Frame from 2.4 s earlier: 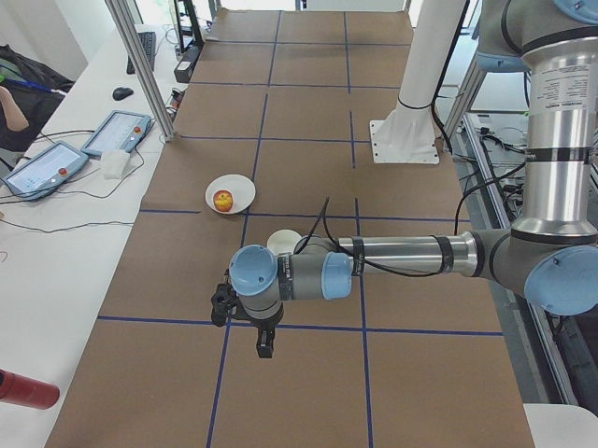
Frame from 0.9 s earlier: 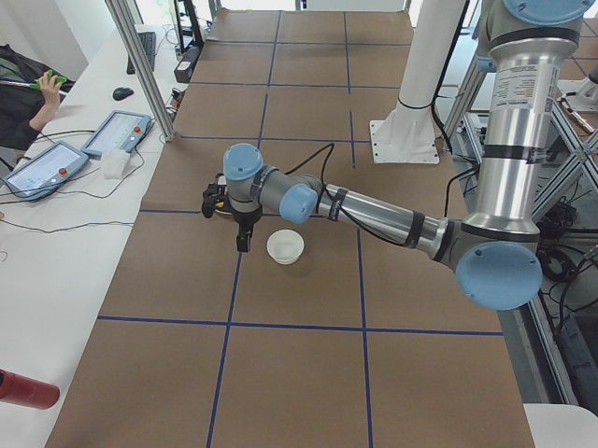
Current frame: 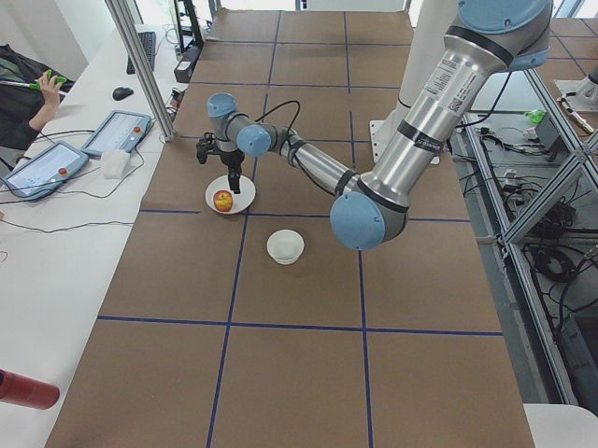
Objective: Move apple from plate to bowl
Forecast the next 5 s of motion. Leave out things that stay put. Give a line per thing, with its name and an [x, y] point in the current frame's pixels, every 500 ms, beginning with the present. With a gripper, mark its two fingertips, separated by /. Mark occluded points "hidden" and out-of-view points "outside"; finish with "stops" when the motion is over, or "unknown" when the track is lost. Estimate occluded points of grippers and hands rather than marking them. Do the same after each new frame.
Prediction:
red and yellow apple: [223, 201] [223, 201] [223, 201] [223, 201] [223, 201] [223, 201] [221, 199] [221, 195] [233, 191] [261, 219] [281, 240]
robot's left gripper: [239, 193]/[241, 175] [222, 204]/[225, 185] [223, 209]/[226, 191] [226, 211]/[229, 193] [225, 212]/[228, 193] [224, 212]/[227, 194] [223, 211]/[226, 196] [215, 204]/[218, 189] [233, 200]/[235, 185] [268, 236]/[269, 218] [285, 252]/[285, 234]

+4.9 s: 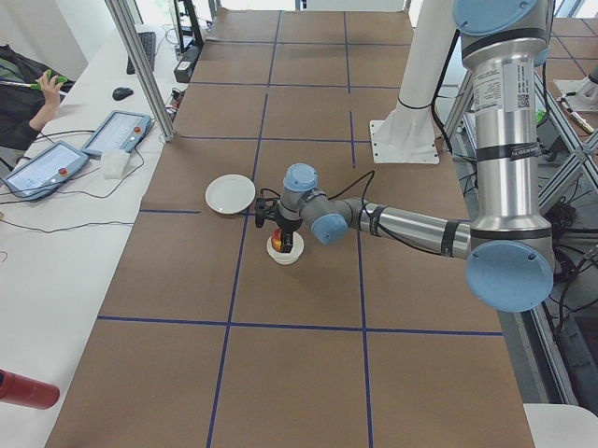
robot's left gripper: [282, 251]/[282, 233] [287, 252]/[287, 234] [286, 253]/[286, 231] [285, 248]/[288, 226] [264, 242]/[274, 219] [250, 265]/[265, 240] [274, 336]/[281, 300] [282, 345]/[288, 308] [278, 341]/[285, 305] stops

